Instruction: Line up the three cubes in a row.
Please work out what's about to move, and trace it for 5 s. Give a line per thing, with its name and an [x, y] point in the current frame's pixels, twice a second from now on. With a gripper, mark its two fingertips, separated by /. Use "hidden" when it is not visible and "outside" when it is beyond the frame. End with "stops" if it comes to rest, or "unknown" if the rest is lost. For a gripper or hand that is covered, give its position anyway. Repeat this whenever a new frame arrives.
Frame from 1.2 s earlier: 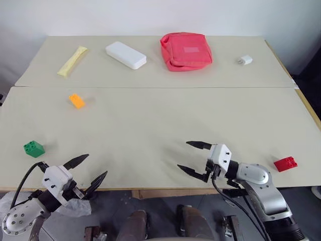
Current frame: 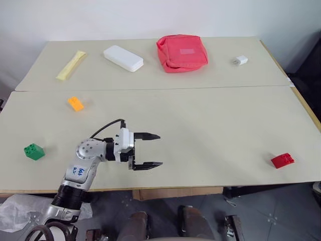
red toy brick: [282, 161] [287, 164] [276, 158] [217, 143] [169, 137] [164, 137] stops
green toy brick: [34, 152] [39, 148] [35, 151] [31, 153] [30, 153] [28, 153] [30, 152] [31, 152] [28, 154] [35, 146] [81, 134]
left gripper: [160, 138]/[163, 163] [156, 140]/[160, 165] [151, 140]/[156, 164] [135, 142]/[143, 164] [118, 145]/[132, 164] [81, 149]/[102, 160] [29, 170]/[51, 171] [4, 178]/[22, 172] [13, 151]/[34, 142] [25, 147]/[39, 141] [76, 131]/[84, 133]
right gripper: outside [304, 161]/[284, 171] [281, 153]/[265, 162] [216, 136]/[210, 148] [166, 129]/[165, 144] [163, 123]/[162, 145] [169, 122]/[166, 150] [173, 130]/[170, 158] [173, 129]/[169, 157] [175, 127]/[170, 155] [191, 129]/[183, 155]

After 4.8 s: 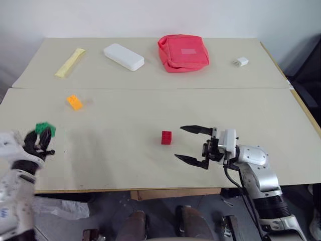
green toy brick: [45, 130] [136, 140] [142, 138] stops
orange toy brick: [75, 102] [72, 104] [76, 102] [75, 102] [76, 101] [79, 100] [78, 101] [79, 100] [81, 96] [102, 121] [111, 137]
left gripper: [36, 131]/[49, 127] [136, 132]/[137, 144] [142, 131]/[142, 141] [129, 120]/[133, 140] [52, 147]/[77, 149] [44, 125]/[69, 122] [62, 105]/[83, 103] [73, 99]/[87, 98] [76, 99]/[88, 97] [98, 120]/[105, 128] [109, 133]/[112, 145]
right gripper: [180, 128]/[174, 155] [209, 132]/[198, 155] [223, 138]/[209, 161] [215, 131]/[203, 155] [190, 119]/[181, 144] [180, 120]/[174, 146] [182, 120]/[175, 146] [185, 118]/[176, 143] [186, 118]/[177, 143] [202, 126]/[191, 149] [211, 132]/[198, 155]

